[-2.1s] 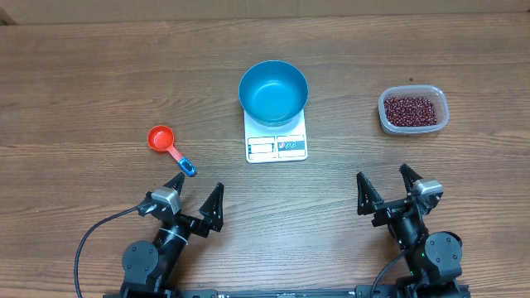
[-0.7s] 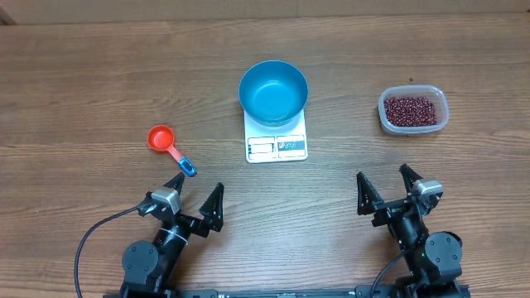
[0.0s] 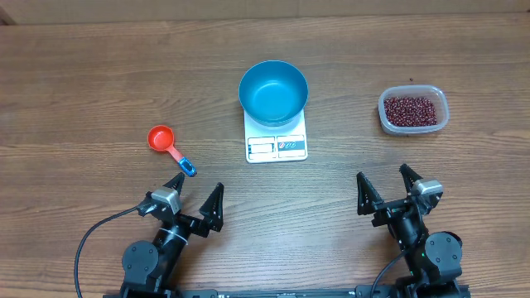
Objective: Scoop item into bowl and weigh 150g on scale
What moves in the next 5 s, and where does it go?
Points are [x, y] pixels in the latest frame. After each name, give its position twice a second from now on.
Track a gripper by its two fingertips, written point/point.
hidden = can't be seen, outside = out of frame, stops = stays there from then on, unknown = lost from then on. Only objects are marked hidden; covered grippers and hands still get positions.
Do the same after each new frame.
robot's left gripper: [184, 175]/[221, 185] [184, 175]/[221, 185] [186, 175]/[222, 187] [165, 156]/[209, 159] [164, 138]/[209, 136] [173, 140]/[215, 137] [156, 162]/[194, 145] [155, 170]/[191, 151] [146, 165]/[178, 141] [155, 161]/[183, 139] [160, 166]/[186, 148]

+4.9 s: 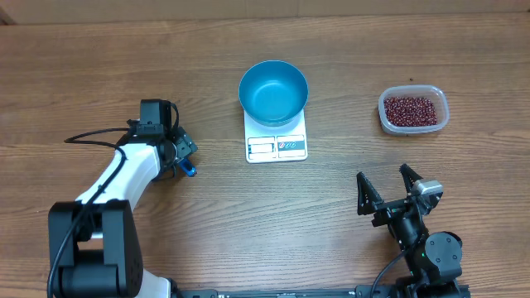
red scoop with blue handle: [169, 148] [169, 148] [169, 148] [169, 148] [172, 142] [187, 124] [226, 125] [259, 137] [263, 138] [266, 134] [266, 134]
robot's left gripper: [160, 165]/[185, 146] [161, 162]/[186, 144] [163, 159]/[185, 143] [168, 154]/[177, 147] [173, 151]/[176, 148] [181, 135]/[184, 132] [239, 132]/[243, 130] [263, 145]/[266, 141] [268, 143]/[270, 139] stops
robot's right gripper: [361, 174]/[401, 166] [361, 174]/[401, 166] [361, 174]/[401, 166] [361, 174]/[401, 166] [361, 174]/[401, 166] [361, 174]/[401, 166] [361, 174]/[401, 166] [361, 173]/[387, 171] [355, 177]/[370, 173] [340, 187]/[356, 176] [294, 173]/[314, 158]

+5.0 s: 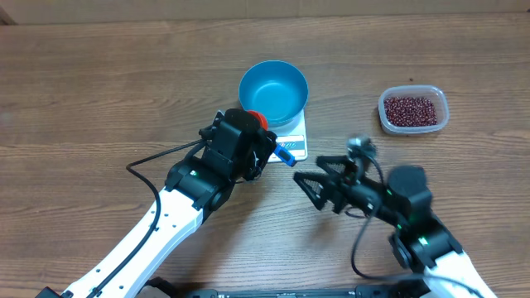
red scoop with blue handle: [266, 134] [266, 134] [266, 134] [266, 134] [266, 134] hidden [276, 126] [306, 128] [338, 138] [355, 147] [364, 150]
robot's left gripper: [270, 140]/[272, 136] [270, 140]/[272, 136] [270, 140]/[272, 136] [270, 140]/[272, 136] [272, 140]/[274, 135] [270, 144]/[277, 131] [271, 129]/[306, 121] [246, 131]/[289, 141] [249, 140]/[290, 153] [276, 150]/[276, 150] [279, 141]/[279, 141]
robot's right gripper: [294, 173]/[314, 158] [279, 154]/[290, 146] [276, 151]/[284, 146] [275, 150]/[281, 146] [276, 148]/[281, 146] [279, 149]/[279, 148] [285, 138]/[285, 138] [319, 141]/[319, 141] [351, 156]/[351, 156] [359, 161]/[359, 161] [366, 164]/[366, 164]

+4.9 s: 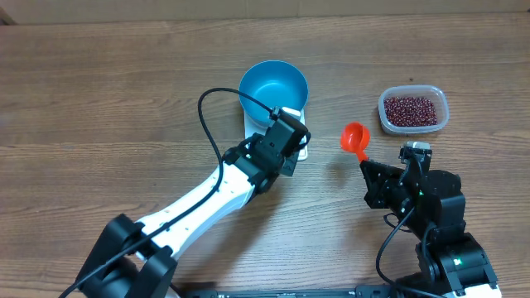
red scoop with blue handle: [362, 150] [373, 148] [395, 138] [401, 133] stops
robot's left gripper: [279, 144]/[279, 144] [281, 141]/[281, 141] [278, 134]/[278, 134] [282, 132]/[282, 132] [284, 136]/[284, 136] [288, 141]/[288, 141] [285, 144]/[285, 144] stops
robot's right gripper: [366, 164]/[366, 164] [373, 164]/[373, 164] [399, 153]/[399, 153] [404, 148]/[404, 148] stops

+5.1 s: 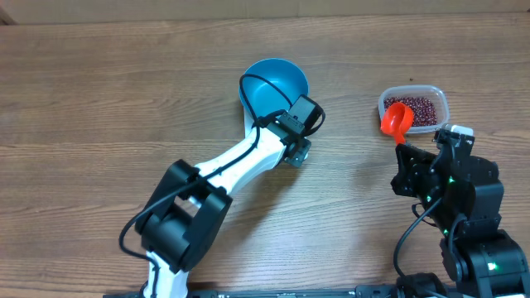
red scoop with blue handle: [399, 132] [398, 134] [397, 135] [396, 138] [393, 139] hidden hidden hidden hidden hidden [425, 112]
robot's left gripper: [287, 147]/[287, 147] [284, 120]/[284, 120] [243, 119]/[243, 119] [221, 109]/[262, 129] [220, 98]/[260, 118] stops
robot's right gripper: [402, 148]/[402, 148] [402, 149]/[402, 149] [400, 150]/[400, 150] [399, 154]/[399, 154] [396, 155]/[396, 155] [406, 117]/[406, 117] [431, 107]/[431, 107] [431, 107]/[431, 107] [418, 114]/[418, 114] [411, 118]/[411, 118] [421, 121]/[421, 121]

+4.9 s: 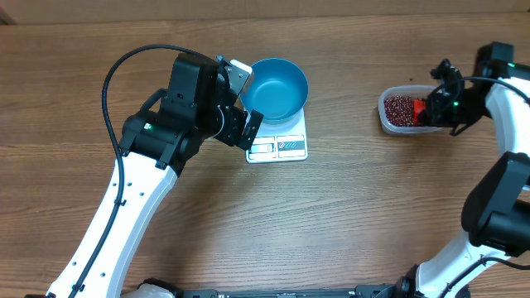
red scoop with blue handle: [426, 112] [423, 113] [420, 114] [420, 115] [420, 115] [421, 116] [429, 115] [437, 110] [445, 105] [411, 98] [354, 93]
robot's right gripper: [420, 120]/[420, 120] [419, 120]/[419, 120] [412, 119]/[412, 119] [418, 120]/[418, 120] [420, 122]/[420, 122] [422, 123]/[422, 123] [438, 124]/[438, 124] [453, 124]/[453, 124] [458, 119]/[458, 119] [422, 108]/[422, 108] [364, 102]/[364, 102]

